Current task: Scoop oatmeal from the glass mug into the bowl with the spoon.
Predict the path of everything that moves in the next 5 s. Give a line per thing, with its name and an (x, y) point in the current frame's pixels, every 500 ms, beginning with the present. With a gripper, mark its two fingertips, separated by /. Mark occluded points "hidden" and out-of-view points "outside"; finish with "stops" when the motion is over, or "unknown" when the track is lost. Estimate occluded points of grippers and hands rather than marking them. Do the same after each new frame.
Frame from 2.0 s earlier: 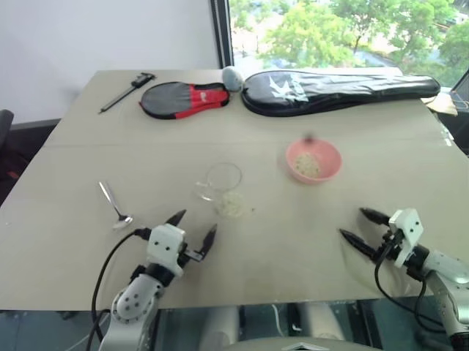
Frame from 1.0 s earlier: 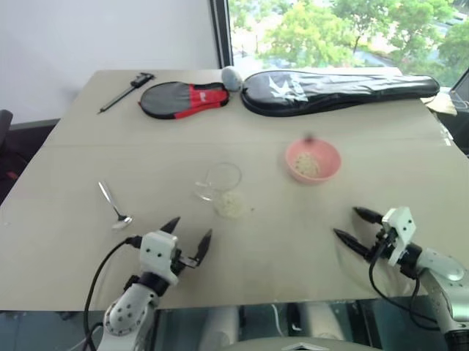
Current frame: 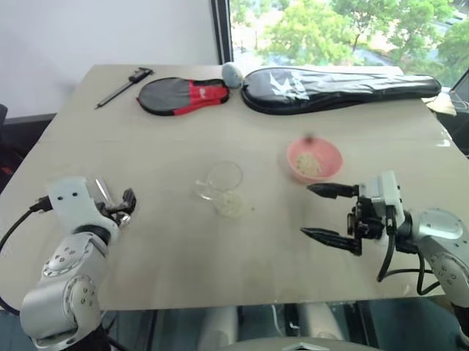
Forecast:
metal spoon: (115, 207) (108, 205) (100, 203) (103, 166) (149, 110) (214, 109) (217, 120) (227, 112) (253, 97) (267, 102) (265, 105)
left gripper: (92, 195)/(130, 189) (95, 204)/(119, 201) (94, 208)/(103, 206) (97, 173)/(106, 172) (143, 117)/(148, 118) (208, 113)/(211, 117) (215, 119)/(218, 123) (192, 127)/(207, 139) (165, 156)/(188, 170) (183, 178)/(200, 189) (198, 169)/(208, 177)
right gripper: (300, 230)/(306, 187) (299, 225)/(307, 184) (299, 223)/(308, 182) (295, 191)/(308, 158) (267, 130)/(283, 112) (236, 95)/(243, 89) (238, 86)/(235, 79) (254, 79)/(249, 70) (288, 74)/(284, 64) (302, 78)/(300, 70) (300, 75)/(296, 66)

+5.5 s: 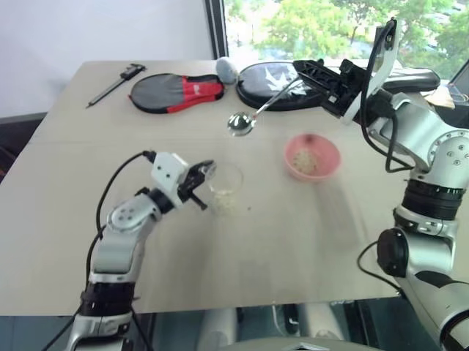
metal spoon: (262, 108) (253, 147) (245, 170) (246, 161) (260, 150) (276, 144) (288, 135) (306, 126) (328, 131) (325, 133) (298, 108)
clear glass mug: (223, 188) (234, 170) (237, 170) (238, 171) (244, 168) (250, 164) (255, 161) (255, 160) (250, 157) (244, 155) (242, 157)
left gripper: (213, 161)/(215, 166) (224, 141)/(226, 146) (229, 143)/(232, 147) (231, 143)/(234, 148) (235, 139)/(238, 144) (241, 135)/(244, 140) (246, 132)/(249, 137) (245, 131)/(248, 136) (237, 130)/(240, 134) (226, 131)/(230, 134) (223, 133)/(226, 137)
right gripper: (298, 72)/(293, 63) (264, 115)/(259, 107) (244, 144)/(246, 139) (254, 132)/(251, 127) (278, 124)/(275, 117) (304, 119)/(301, 112) (323, 113)/(320, 105) (343, 107)/(340, 99) (361, 110)/(358, 102) (351, 104)/(348, 96) (332, 75)/(328, 65)

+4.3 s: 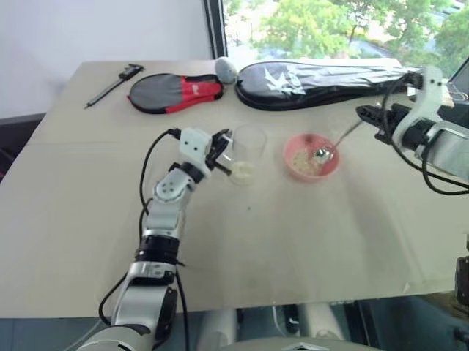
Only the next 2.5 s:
metal spoon: (336, 143) (309, 118) (277, 113) (258, 145) (250, 159) (250, 161)
left gripper: (228, 129)/(232, 133) (224, 132)/(228, 136) (221, 135)/(225, 138) (223, 136)/(227, 139) (219, 138)/(230, 145) (210, 148)/(226, 157)
right gripper: (359, 116)/(356, 109) (340, 87)/(336, 77) (310, 78)/(306, 69) (279, 99)/(285, 93) (273, 105)/(281, 97) (287, 105)/(291, 96)

